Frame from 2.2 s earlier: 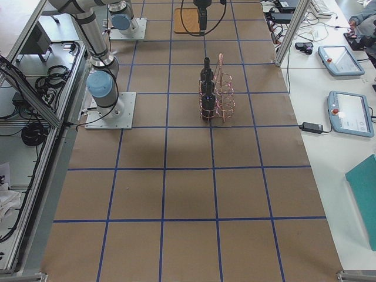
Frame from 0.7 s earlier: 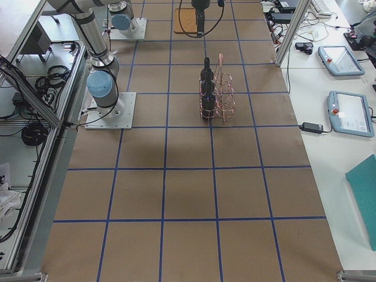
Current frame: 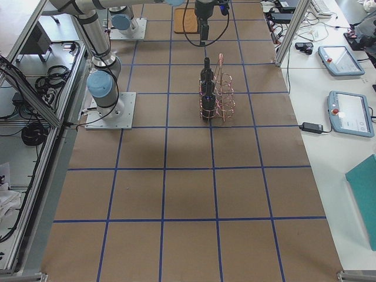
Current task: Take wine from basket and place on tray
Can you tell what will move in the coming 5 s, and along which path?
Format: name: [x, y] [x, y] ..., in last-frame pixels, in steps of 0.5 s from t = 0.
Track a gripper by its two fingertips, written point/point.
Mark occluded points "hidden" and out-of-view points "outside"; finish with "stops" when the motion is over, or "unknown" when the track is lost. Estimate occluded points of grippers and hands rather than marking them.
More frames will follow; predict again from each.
dark wine bottle: [207, 91] [207, 91] [207, 91] [207, 91] [207, 91] [206, 86] [204, 77] [202, 68] [198, 54] [195, 43] [194, 41]
robot's right gripper: [200, 36]/[202, 47] [204, 55]/[208, 67] [207, 64]/[210, 75] [209, 68]/[211, 79] [207, 71]/[209, 80] [210, 74]/[211, 79] [212, 68]/[213, 72] [203, 44]/[204, 48] [191, 28]/[191, 32] [196, 25]/[195, 28] [195, 24]/[194, 28]

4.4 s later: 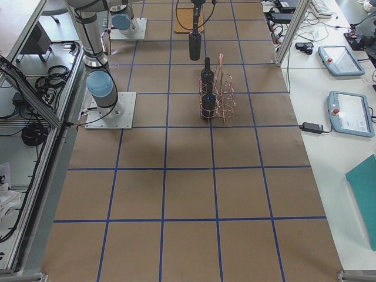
robot's left gripper: outside outside outside outside outside outside outside [194, 1]/[194, 9] [196, 15]/[195, 24] [197, 24]/[196, 32] [196, 26]/[194, 32]
robot's right gripper: [196, 25]/[195, 28] [195, 25]/[194, 28] [193, 25]/[192, 28] [193, 26]/[192, 29] [195, 24]/[193, 29] [204, 20]/[203, 30] [201, 26]/[205, 36] [206, 25]/[209, 36] stops

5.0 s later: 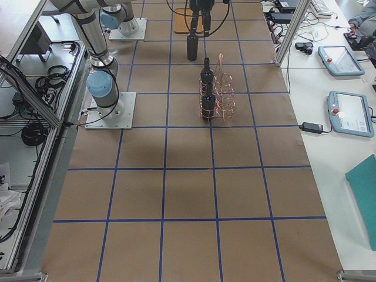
dark wine bottle: [192, 43] [192, 43] [193, 42] [195, 27] [197, 11] [194, 5] [191, 5] [191, 7] stops
robot's left gripper: [196, 26]/[194, 32] [194, 28]/[194, 32] [195, 26]/[194, 29] [197, 13]/[196, 16] outside outside outside outside outside outside outside

